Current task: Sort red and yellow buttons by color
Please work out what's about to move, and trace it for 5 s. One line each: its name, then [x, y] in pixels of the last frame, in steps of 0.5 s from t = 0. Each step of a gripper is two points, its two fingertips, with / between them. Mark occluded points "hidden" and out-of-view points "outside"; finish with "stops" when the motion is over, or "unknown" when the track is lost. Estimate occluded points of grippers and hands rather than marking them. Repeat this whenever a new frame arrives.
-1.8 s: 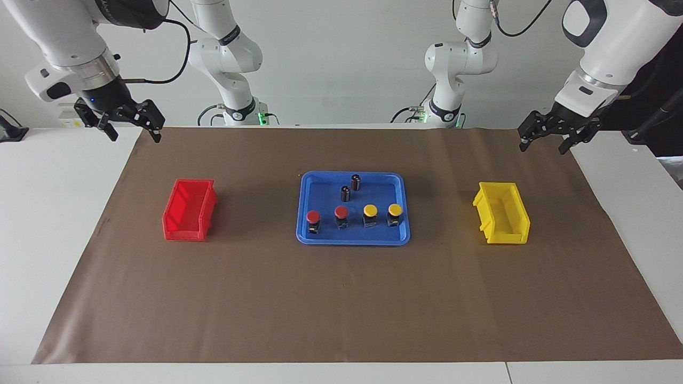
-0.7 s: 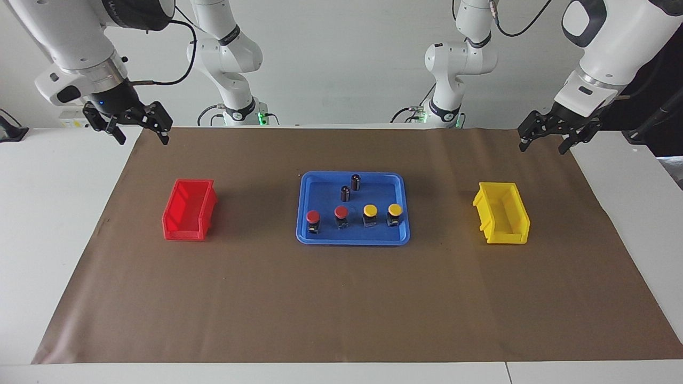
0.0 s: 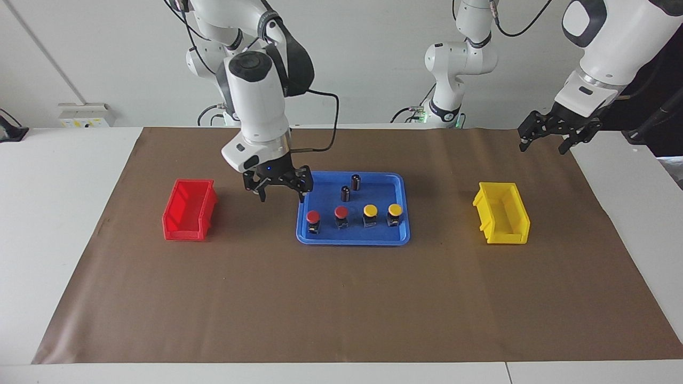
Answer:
red push button: [313, 222] [313, 222] [313, 222] [312, 222] [299, 219] [256, 209] [191, 196] [183, 199] [192, 199] stops
yellow push button: [394, 214] [394, 214] [394, 214] [394, 214] [394, 214] [394, 214] [394, 214] [394, 215] [396, 215] [487, 195] [510, 196]
robot's left gripper: [525, 149]/[561, 151] [525, 149]/[561, 151] [535, 148]/[571, 149] [538, 149]/[574, 149] [506, 172]/[539, 169] [417, 193]/[442, 189] [388, 211]/[411, 207] [385, 213]/[407, 209] [392, 213]/[405, 210] [480, 189]/[494, 186] [527, 195]/[541, 193]
robot's right gripper: [260, 197]/[296, 199] [290, 218]/[321, 218] [301, 217]/[329, 216] [302, 220]/[326, 219] [304, 222]/[317, 221] [238, 206]/[252, 204] [184, 195]/[197, 193] [177, 199]/[190, 197] [186, 200]/[199, 198] [185, 199]/[203, 196] [170, 192]/[201, 186]

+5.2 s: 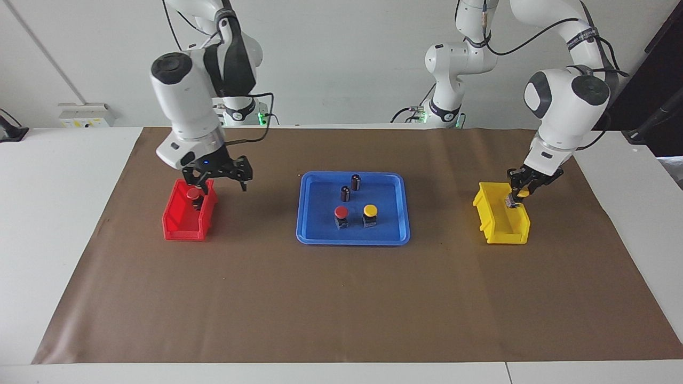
red push button: [341, 217] [341, 217] [341, 217] [341, 217] [341, 217] [315, 215] [216, 207] [188, 218] [183, 213] [188, 217] [190, 220]
yellow push button: [516, 198] [503, 201] stops
yellow push button: [369, 215] [369, 215] [369, 215] [369, 215] [369, 215] [369, 215] [369, 215] [369, 215] [369, 216] [384, 213] [439, 202]
robot's left gripper: [516, 194]/[529, 192] [500, 198]/[512, 197] [498, 199]/[517, 197] [537, 150]/[574, 147] [502, 168]/[539, 167] [438, 197]/[471, 194] [380, 211]/[410, 206] [359, 214]/[387, 209] [360, 216]/[381, 212] [370, 216]/[382, 213] [441, 199]/[455, 195]
robot's right gripper: [212, 193]/[247, 190] [324, 207]/[356, 210] [333, 216]/[359, 218] [329, 216]/[352, 217] [331, 215]/[349, 216] [326, 214]/[339, 214] [196, 204]/[212, 202] [177, 218]/[192, 214] [173, 212]/[188, 209] [178, 216]/[192, 213] [169, 217]/[197, 210]

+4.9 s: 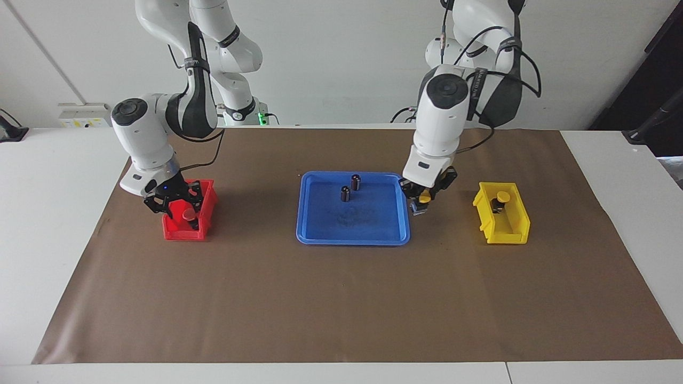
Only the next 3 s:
yellow push button: [422, 203] [516, 200] [531, 209] [518, 218] [510, 220] stops
robot's left gripper: [420, 202]/[434, 198] [525, 196]/[541, 195] [528, 204]/[544, 205] [514, 215]/[528, 215] [508, 218]/[522, 218] [504, 220]/[523, 220] [516, 208]/[548, 208]
robot's right gripper: [172, 217]/[195, 211] [149, 211]/[185, 203] [124, 172]/[165, 170] [106, 153]/[144, 155] [109, 150]/[147, 152] [111, 150]/[149, 152] [120, 152]/[158, 153]

